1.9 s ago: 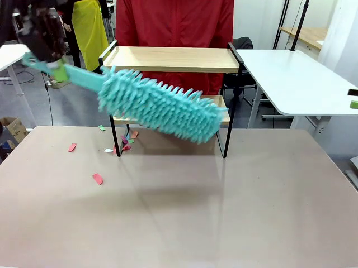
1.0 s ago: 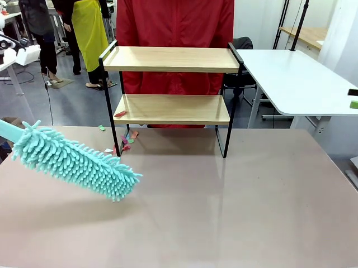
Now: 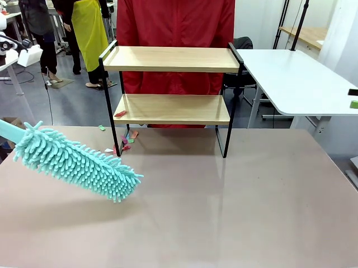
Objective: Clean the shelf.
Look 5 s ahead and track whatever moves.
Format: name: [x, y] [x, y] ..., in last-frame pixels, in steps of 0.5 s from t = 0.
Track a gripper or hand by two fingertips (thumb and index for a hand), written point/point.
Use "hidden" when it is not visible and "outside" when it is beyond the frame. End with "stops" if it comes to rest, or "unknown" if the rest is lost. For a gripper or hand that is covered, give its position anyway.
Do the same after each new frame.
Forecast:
turquoise microfiber duster: [57, 157] [58, 157] [60, 156] [84, 152] [113, 145] [135, 137] [153, 131] [155, 130] [158, 130] stops
left gripper: outside outside outside [9, 134]/[13, 120] [33, 141]/[34, 126] [61, 147]/[60, 134] [84, 151]/[80, 140] [85, 149]/[82, 138] [86, 146]/[84, 136] stops
right gripper: [350, 104]/[348, 92] [351, 103]/[348, 91] [352, 102]/[348, 89] [356, 86]/[344, 73] [339, 88]/[320, 76] [307, 91]/[291, 83] [276, 92]/[265, 88] [257, 89]/[249, 83] [239, 87]/[233, 79] [226, 96]/[222, 86] [217, 114]/[215, 102]

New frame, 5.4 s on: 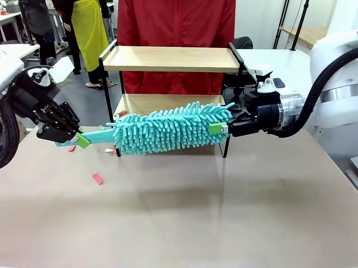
turquoise microfiber duster: [159, 130] [159, 130] [159, 130] [159, 130] [159, 130] [159, 130] [159, 132] [159, 132] [159, 107] [186, 45] [268, 10]
left gripper: [87, 145]/[84, 135] [87, 145]/[84, 135] [87, 145]/[84, 135] [87, 145]/[84, 135] [87, 145]/[84, 135] [68, 139]/[72, 125] [45, 131]/[57, 114] [19, 123]/[32, 105] [3, 119]/[16, 102] stops
right gripper: [210, 129]/[210, 114] [207, 133]/[207, 116] [201, 132]/[202, 119] [199, 130]/[200, 122] [199, 129]/[200, 122] [199, 129]/[200, 122] [199, 130]/[200, 123] [199, 130]/[200, 123] [206, 111]/[207, 104] [237, 59]/[239, 53] [301, 25]/[304, 20]

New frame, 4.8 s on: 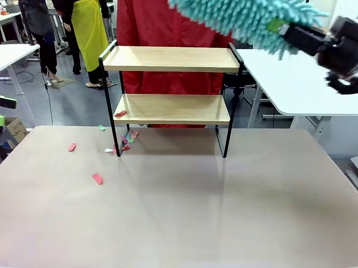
turquoise microfiber duster: [227, 8] [317, 13] [342, 25] [332, 58] [325, 76] [320, 91] [320, 91] [320, 91] [318, 91] stops
right gripper: [268, 24]/[272, 20] [333, 26]/[337, 21] outside [349, 68]/[353, 64] [340, 84]/[343, 80] [332, 97]/[336, 92] [332, 97]/[336, 92] [332, 97]/[336, 92] [332, 97]/[336, 92] [330, 97]/[338, 91] [338, 84]/[350, 79]
hand of person in red jacket: outside outside outside outside outside outside outside [293, 72]/[282, 92] [297, 68]/[282, 85] stops

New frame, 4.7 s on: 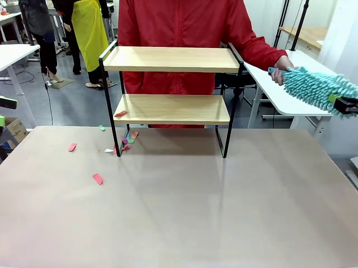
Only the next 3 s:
right gripper: [328, 97]/[340, 90] [344, 76]/[357, 71] outside outside outside outside outside

